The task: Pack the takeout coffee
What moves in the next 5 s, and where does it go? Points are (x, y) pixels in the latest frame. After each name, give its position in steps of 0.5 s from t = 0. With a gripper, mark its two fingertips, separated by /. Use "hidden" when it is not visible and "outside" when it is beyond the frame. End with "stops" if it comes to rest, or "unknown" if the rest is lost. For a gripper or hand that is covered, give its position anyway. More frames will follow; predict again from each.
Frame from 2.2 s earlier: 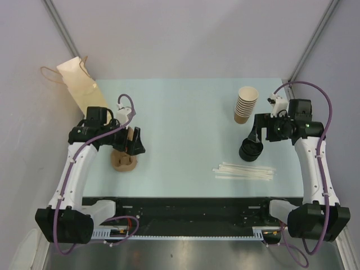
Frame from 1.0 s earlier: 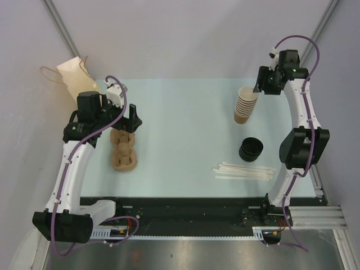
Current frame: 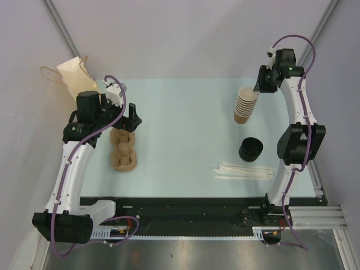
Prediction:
brown paper cup: (246, 99) (245, 97) (248, 96) (253, 85) (240, 80) (191, 125) (178, 159) (178, 159) (179, 157) stops
robot's left gripper: (123, 113)/(141, 120) (122, 113)/(140, 119) (122, 113)/(140, 119) (122, 114)/(140, 119) (124, 114)/(142, 120) (125, 121)/(143, 128) (130, 127)/(145, 134) (130, 128)/(146, 135) (131, 129)/(146, 135) (136, 131)/(149, 139) (139, 130)/(152, 139)
robot's right gripper: (254, 90)/(260, 91) (256, 92)/(256, 92) (259, 91)/(259, 91) (263, 84)/(263, 84) (257, 70)/(257, 70) (194, 118)/(194, 118) (180, 151)/(180, 151) (181, 149)/(181, 149) (179, 149)/(184, 142) (218, 117)/(229, 109) (246, 145)/(256, 139)

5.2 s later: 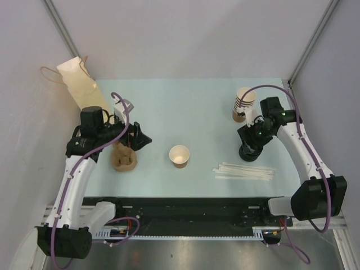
black cup lid: (252, 146) (252, 146) (252, 146) (253, 146) (243, 134) (222, 129) (209, 145) (204, 153) (202, 157) stops
robot's left gripper: (139, 130)/(151, 139) (138, 130)/(151, 139) (138, 129)/(151, 139) (138, 130)/(151, 139) (139, 129)/(151, 139) (148, 126)/(157, 139) (162, 129)/(169, 152) (187, 149)/(186, 158) (199, 157)/(196, 163) (198, 157)/(197, 161) (198, 160)/(198, 160)
robot's right gripper: (245, 151)/(255, 144) (244, 153)/(253, 146) (246, 151)/(249, 149) (246, 150)/(246, 150) (244, 138)/(244, 138) (221, 128)/(221, 128) (210, 138)/(210, 138) (203, 149)/(203, 149) (200, 154)/(200, 154) stops

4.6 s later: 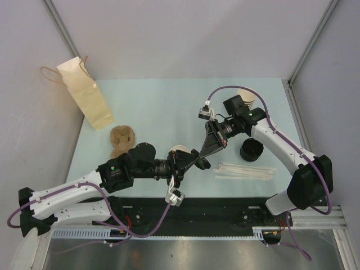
black cup lid: (201, 159) (200, 158) (196, 161) (189, 149) (182, 147) (181, 150) (180, 151) stops
robot's left gripper: (198, 158)/(197, 160) (198, 160)/(198, 160) (194, 162)/(194, 162) (187, 140)/(187, 140) (176, 137)/(176, 137) (176, 143)/(176, 143) stops
robot's right gripper: (199, 157)/(199, 157) (199, 156)/(199, 157) (202, 144)/(201, 150) (215, 125)/(224, 125) (220, 122)/(233, 112) (204, 136)/(214, 129) (200, 142)/(209, 134) stops

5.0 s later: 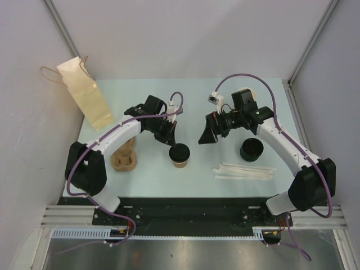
robot's left gripper: (175, 145)/(175, 145) (175, 146)/(175, 146) (172, 145)/(176, 147) (168, 129)/(173, 133) (175, 145)/(176, 145) (176, 148)/(176, 148) stops
robot's right gripper: (199, 142)/(207, 135) (199, 142)/(207, 135) (199, 142)/(207, 135) (197, 140)/(205, 134) (184, 144)/(187, 144) (181, 148)/(183, 149) stops

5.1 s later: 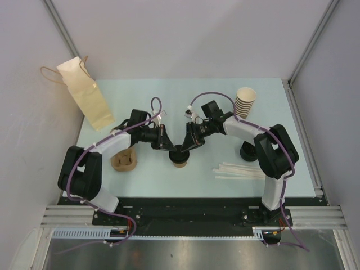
robot's left gripper: (175, 150)/(175, 150) (176, 149)/(176, 149) (174, 145)/(175, 145) (162, 154)/(167, 152) (165, 155)/(168, 154) (163, 153)/(167, 152) (162, 154)/(166, 153) (162, 154)/(166, 153) (161, 150)/(165, 150) (173, 149)/(175, 149) (177, 148)/(178, 148)
robot's right gripper: (182, 151)/(183, 151) (181, 151)/(182, 152) (178, 150)/(181, 150) (187, 148)/(195, 147) (187, 152)/(194, 153) (188, 153)/(192, 153) (184, 148)/(188, 149) (178, 142)/(182, 142) (173, 132)/(176, 132) (187, 141)/(189, 141) (186, 148)/(187, 148)

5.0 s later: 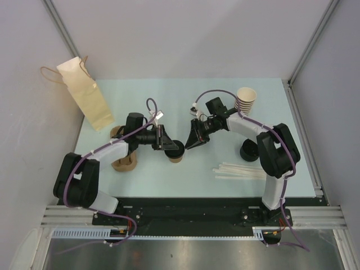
brown paper cup: (175, 152) (175, 152) (174, 152) (174, 152) (174, 152) (174, 152) (173, 152) (173, 152) (173, 152) (175, 150) (180, 142)
black cup lid: (174, 149) (174, 150) (174, 150) (174, 150) (174, 150) (173, 150) (173, 150) (173, 150) (173, 150) (175, 147) (179, 139)
robot's left gripper: (177, 148)/(178, 147) (177, 148)/(178, 148) (177, 148)/(178, 148) (177, 148)/(178, 148) (177, 148)/(178, 148) (177, 147)/(177, 147) (176, 147)/(177, 147) (176, 144)/(177, 143) (164, 139)/(167, 138) (160, 146)/(165, 145) (159, 146)/(164, 144)
robot's right gripper: (185, 147)/(187, 148) (185, 148)/(186, 148) (183, 149)/(185, 150) (184, 150)/(184, 150) (184, 150)/(184, 150) (183, 149)/(183, 149) (182, 148)/(183, 148) (182, 148)/(183, 148) (182, 147)/(182, 147) (184, 146)/(184, 146) (189, 137)/(190, 137)

